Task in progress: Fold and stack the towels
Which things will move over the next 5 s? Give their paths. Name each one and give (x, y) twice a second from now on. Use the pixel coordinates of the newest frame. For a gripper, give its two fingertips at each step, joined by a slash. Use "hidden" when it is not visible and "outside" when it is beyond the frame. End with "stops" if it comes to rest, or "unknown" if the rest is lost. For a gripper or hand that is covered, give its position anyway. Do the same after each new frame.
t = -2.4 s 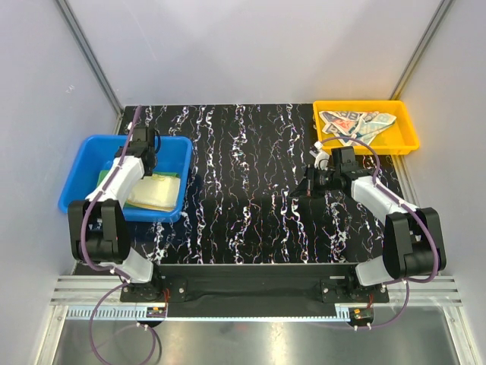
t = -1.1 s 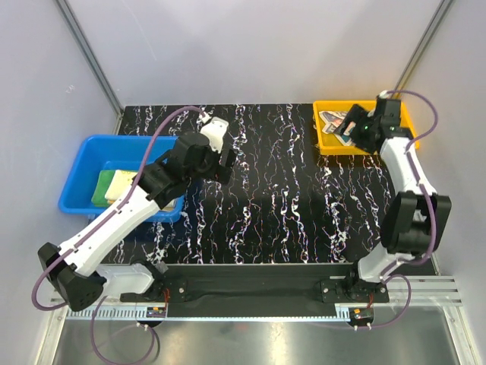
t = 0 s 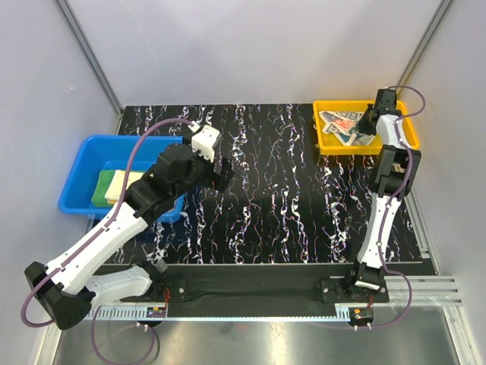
rabbit print towel: (354, 126) (350, 125) (310, 158) (293, 193) (293, 193) (293, 193) (293, 193) (293, 193) (293, 193) (292, 194) (287, 199)
robot's left gripper: (209, 158)/(233, 171) (206, 156)/(231, 169) (196, 159)/(222, 171) (214, 179)/(236, 188) (240, 202)/(257, 209) (240, 212)/(257, 218) (249, 217)/(251, 217) (247, 218)/(251, 219) (247, 224)/(260, 230) (254, 227)/(254, 227) (236, 243)/(236, 243)
robot's right gripper: (358, 130)/(360, 131) (380, 65)/(380, 65) (318, 164)/(318, 164) (308, 199)/(315, 203) (338, 170)/(344, 173) (336, 151)/(342, 151) (331, 156)/(336, 156) (327, 159)/(334, 158) (329, 160)/(333, 159) (330, 159)/(330, 159) (309, 166)/(309, 166)

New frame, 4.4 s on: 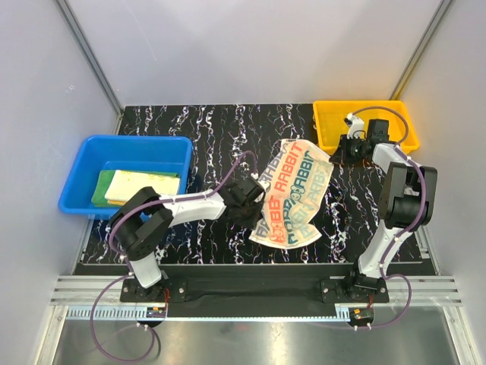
rabbit print towel: (293, 193) (288, 198) (284, 207) (282, 214) (282, 214) (280, 218) (277, 222) (277, 222) (277, 222) (277, 222) (275, 209)
robot's left gripper: (253, 226)/(255, 228) (235, 238)/(235, 238) (228, 215)/(241, 220) (254, 173)/(267, 178) (255, 185)/(266, 189) (251, 211)/(251, 211) (232, 183)/(246, 185) (225, 172)/(237, 174) (229, 171)/(239, 173) (235, 172)/(241, 173) (239, 168)/(239, 168)
robot's right gripper: (331, 160)/(331, 160) (314, 160)/(314, 160) (297, 192)/(297, 192) (302, 208)/(302, 208) (303, 207)/(303, 207) (300, 190)/(300, 190) (295, 188)/(295, 188) (294, 190)/(294, 190) (294, 189)/(294, 189) (294, 189)/(294, 189) (294, 178)/(294, 178)

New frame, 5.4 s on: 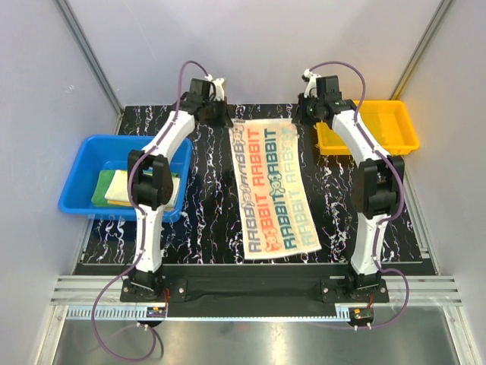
rabbit print towel: (272, 189) (269, 184) (266, 179) (266, 188) (267, 195) (267, 197) (267, 198) stops
robot's left gripper: (232, 126)/(232, 126) (235, 113)/(235, 113) (234, 130)/(234, 130) (235, 159)/(235, 159) (236, 178)/(236, 178) (236, 193)/(236, 193) (230, 201)/(236, 203) (235, 209)/(242, 211) (226, 213)/(234, 215) (223, 217)/(232, 217) (227, 220)/(233, 220)
robot's right gripper: (294, 123)/(294, 123) (299, 110)/(299, 110) (300, 129)/(300, 129) (304, 154)/(304, 154) (305, 174)/(305, 174) (306, 189)/(306, 189) (304, 195)/(309, 195) (304, 205)/(308, 207) (300, 223)/(303, 224) stops

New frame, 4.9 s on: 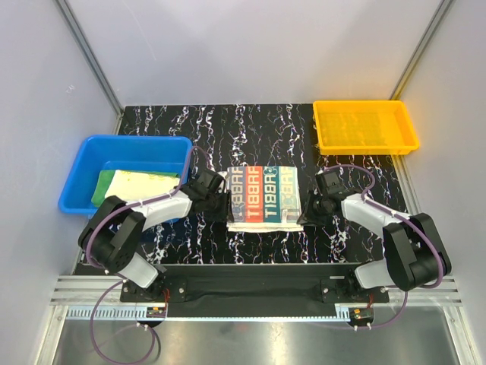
robot's left gripper: (227, 220)/(233, 220) (228, 220)/(233, 220) (229, 220)/(229, 220) (229, 218)/(229, 218) (230, 219)/(230, 219) (230, 219)/(230, 219) (230, 220)/(230, 220) (229, 220)/(229, 220) (229, 219)/(229, 219) (231, 207)/(231, 207) (231, 226)/(231, 226)
robot's right gripper: (299, 222)/(300, 223) (299, 223)/(300, 223) (300, 222)/(300, 222) (300, 219)/(300, 219) (298, 220)/(299, 220) (300, 220)/(301, 220) (299, 220)/(300, 220) (299, 216)/(299, 216) (298, 213)/(298, 213) (298, 201)/(298, 201) (303, 220)/(303, 220)

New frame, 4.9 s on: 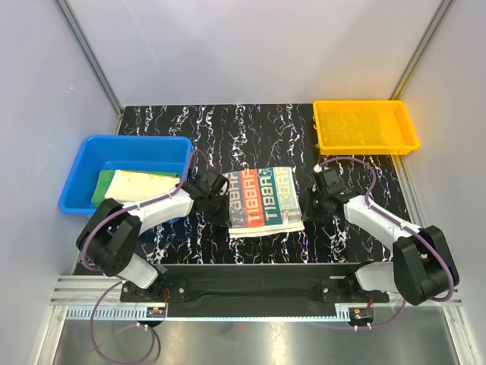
robot's right gripper: (302, 218)/(302, 218) (301, 211)/(301, 211) (299, 216)/(301, 216) (298, 218)/(300, 219) (300, 217)/(300, 217) (300, 212)/(300, 212) (295, 214)/(295, 214) stops

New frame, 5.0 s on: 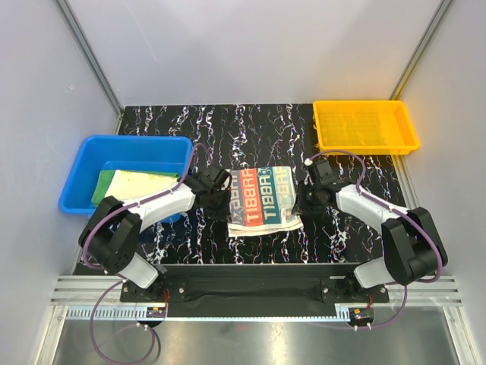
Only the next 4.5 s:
robot's left gripper: (231, 221)/(231, 221) (231, 221)/(231, 221) (231, 209)/(231, 209) (229, 231)/(229, 231) (229, 229)/(229, 229) (230, 236)/(230, 236) (227, 221)/(236, 222) (229, 198)/(238, 199) (232, 185)/(241, 186) (230, 186)/(240, 188)
robot's right gripper: (293, 213)/(296, 213) (295, 214)/(295, 214) (299, 200)/(299, 200) (302, 223)/(302, 223) (302, 217)/(302, 217) (305, 227)/(305, 227) (304, 221)/(308, 222) (298, 223)/(301, 224) (290, 191)/(293, 192) (294, 182)/(297, 182)

